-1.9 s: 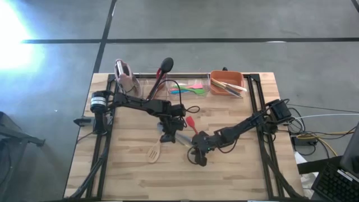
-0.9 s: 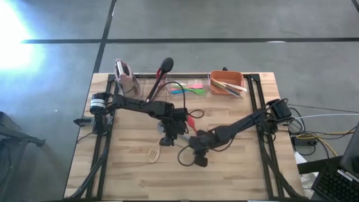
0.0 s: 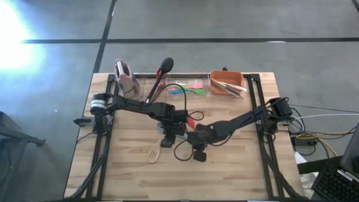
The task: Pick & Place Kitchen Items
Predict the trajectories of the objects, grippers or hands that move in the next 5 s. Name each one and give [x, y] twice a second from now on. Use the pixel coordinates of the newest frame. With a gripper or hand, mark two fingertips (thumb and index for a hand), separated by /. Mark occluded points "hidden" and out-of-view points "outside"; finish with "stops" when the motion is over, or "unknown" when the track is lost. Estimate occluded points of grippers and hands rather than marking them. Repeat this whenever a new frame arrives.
cream-colored utensil: [185, 141] [185, 141] [185, 140] [186, 140] [187, 140] [193, 138] [203, 133] [201, 120] [195, 111] stops
robot's left gripper: [174, 143]/[174, 143] [173, 143]/[173, 143] [174, 141]/[173, 143] [175, 139]/[175, 139] [175, 140]/[175, 140] [179, 138]/[179, 138] [191, 134]/[191, 134] [194, 124]/[194, 124] [191, 116]/[191, 116] stops
robot's right gripper: [193, 148]/[193, 147] [193, 148]/[193, 147] [194, 148]/[194, 147] [194, 148]/[194, 148] [191, 151]/[191, 145] [208, 139]/[210, 130] [225, 136]/[228, 129] [225, 134]/[228, 127] [217, 124]/[223, 117] [206, 124]/[210, 116] [196, 122]/[200, 113]

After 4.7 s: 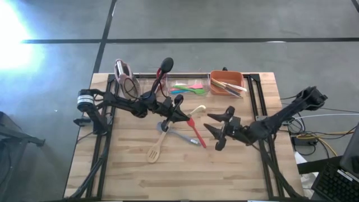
cream-colored utensil: [194, 112] [194, 112] [194, 112] [195, 113] [196, 114] [202, 109] [215, 95] [228, 80] [229, 79] [227, 80] [226, 81]
robot's left gripper: [190, 119]/[190, 119] [190, 119]/[190, 119] [190, 119]/[189, 119] [190, 119]/[190, 119] [189, 120]/[189, 120] [191, 120]/[189, 123] [194, 118]/[190, 126] stops
robot's right gripper: [204, 124]/[207, 115] [192, 119]/[195, 111] [190, 114]/[192, 108] [188, 113]/[190, 109] [184, 113]/[184, 112] [187, 110]/[187, 110] [202, 99]/[202, 99] [224, 83]/[224, 83] [229, 81]/[229, 81] stops

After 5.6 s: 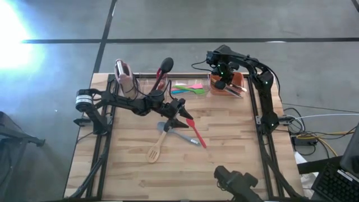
robot's left gripper: [193, 119]/[189, 127] [193, 119]/[189, 127] [193, 119]/[189, 127] [193, 119]/[189, 127] [193, 119]/[189, 127] [193, 119]/[189, 127] [193, 119]/[189, 127] [193, 119]/[189, 127] [193, 119]/[189, 127] [187, 118]/[184, 126] [181, 118]/[179, 126]
robot's right gripper: [229, 86]/[229, 85] [230, 87]/[230, 86] [229, 87]/[229, 87] [230, 88]/[230, 87] [229, 89]/[230, 88] [228, 89]/[229, 88] [226, 84]/[228, 81] [220, 76]/[221, 74] [213, 93]/[215, 90] [199, 114]/[200, 110] [196, 119]/[198, 111]

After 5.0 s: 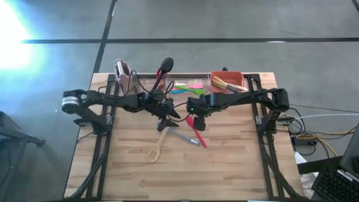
red silicone spoon: [195, 130] [195, 130] [195, 130] [196, 129] [198, 125] [200, 122] [204, 117] [196, 103] stops
robot's left gripper: [181, 118]/[179, 126] [169, 112]/[169, 119] [166, 111]/[167, 119] [166, 111]/[167, 119] [166, 111]/[167, 119] [168, 110]/[168, 118] [170, 109]/[171, 117] [181, 106]/[181, 114] [193, 105]/[192, 114] [199, 104]/[198, 113] [202, 106]/[201, 112]
robot's right gripper: [196, 119]/[198, 111] [192, 124]/[193, 113] [189, 126]/[191, 116] [190, 127]/[192, 117] [191, 123]/[191, 121] [191, 122]/[191, 122] [192, 115]/[192, 115] [188, 99]/[188, 99] stops

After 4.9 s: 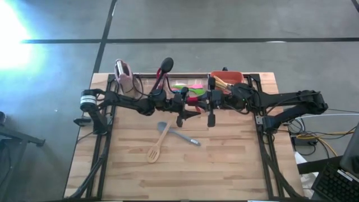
red silicone spoon: [195, 103] [193, 101] [192, 98] [191, 96] [187, 85] [185, 80] [186, 82] [186, 83] [187, 85] stops
human hand: outside outside outside outside outside outside [164, 201]/[163, 194] [165, 200]/[165, 190] [167, 200]/[167, 190] stops
robot's left gripper: [202, 105]/[201, 113] [201, 111]/[201, 112] [201, 112]/[200, 113] [189, 103]/[189, 104] [174, 82]/[174, 83] [177, 82]/[177, 83] [175, 82]/[175, 84] [177, 80]/[176, 81] [176, 84]/[176, 85] stops
robot's right gripper: [189, 101]/[189, 101] [189, 101]/[189, 101] [197, 104]/[197, 98] [219, 110]/[219, 104] [220, 116]/[221, 111] stops

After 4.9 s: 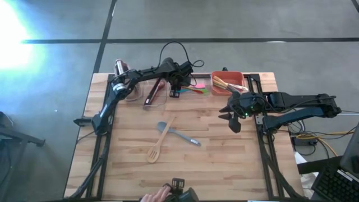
wooden slotted spoon: [159, 143] [159, 143] [159, 143] [159, 143] [159, 143] [159, 143] [159, 143] [160, 144] [167, 144] [175, 144] [176, 148]
gray silicone spoon: [177, 134] [177, 134] [177, 134] [177, 134] [177, 134] [177, 134] [177, 134] [177, 134] [179, 133] [181, 135] [180, 144]
robot's left gripper: [177, 84]/[177, 87] [175, 75]/[175, 81] [172, 66]/[173, 73] [160, 98]/[161, 104] [153, 133]/[155, 138] [156, 140]/[159, 143] [157, 135]/[160, 138] [159, 139]/[162, 143] [165, 143]/[167, 147] [173, 145]/[173, 145] [174, 145]/[174, 145]

